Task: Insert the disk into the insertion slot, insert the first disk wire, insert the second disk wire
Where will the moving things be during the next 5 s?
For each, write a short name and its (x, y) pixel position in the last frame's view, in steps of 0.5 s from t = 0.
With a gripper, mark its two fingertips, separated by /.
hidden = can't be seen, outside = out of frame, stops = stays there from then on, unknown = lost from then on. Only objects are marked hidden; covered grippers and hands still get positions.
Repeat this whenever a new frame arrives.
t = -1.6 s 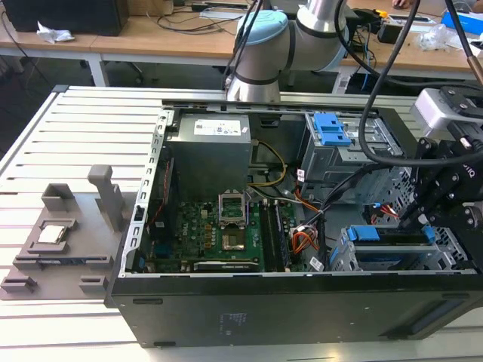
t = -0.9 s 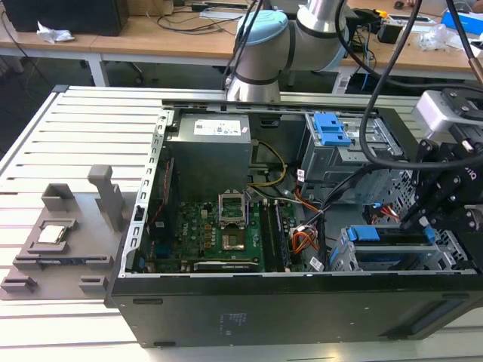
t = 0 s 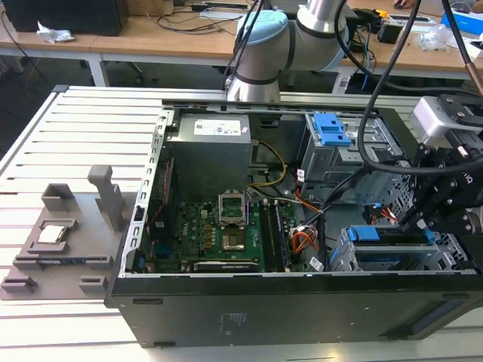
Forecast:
gripper: (410, 224)/(412, 229) (409, 224)/(412, 229) (412, 217)/(417, 227) (420, 208)/(423, 215) (427, 203)/(427, 204) (427, 203)/(427, 204) (427, 203)/(427, 203) (427, 202)/(428, 205) (423, 196)/(431, 210) (410, 191)/(417, 204) (406, 191)/(412, 204)

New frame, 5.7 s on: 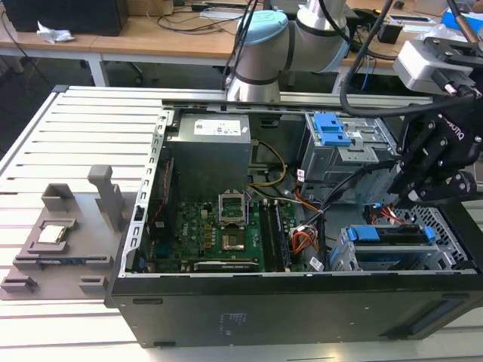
gripper: (397, 191)/(403, 204) (387, 190)/(394, 203) (376, 192)/(382, 205) (372, 194)/(378, 206) (372, 199)/(379, 211) (373, 206)/(380, 218) (384, 207)/(391, 219) (384, 207)/(392, 219) (383, 207)/(390, 219) (369, 208)/(376, 220) (368, 208)/(375, 220)

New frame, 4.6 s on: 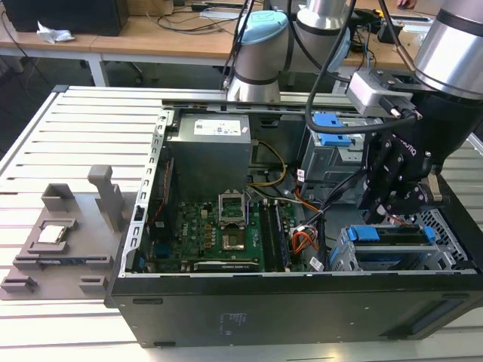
black data connector with blue cable: (368, 216) (367, 216) (367, 216) (367, 216) (369, 216) (370, 217) (372, 220) (376, 224) (378, 224) (380, 225) (382, 226)
gripper: (368, 208)/(375, 220) (368, 208)/(375, 220) (371, 212)/(372, 215) (371, 212)/(372, 215) (377, 210)/(379, 212) (378, 211)/(379, 213) (381, 214)/(382, 217) (385, 221)/(386, 224) (387, 221)/(388, 224) stops

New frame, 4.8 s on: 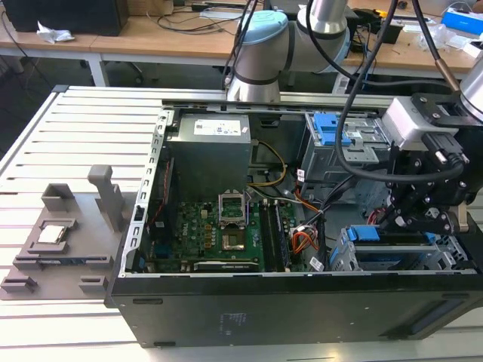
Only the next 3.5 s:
gripper: (390, 222)/(391, 225) (390, 223)/(392, 226) (393, 226)/(394, 228) (394, 227)/(395, 229) (394, 222)/(398, 230) (400, 215)/(401, 217) (403, 208)/(403, 209) (403, 208)/(403, 208)

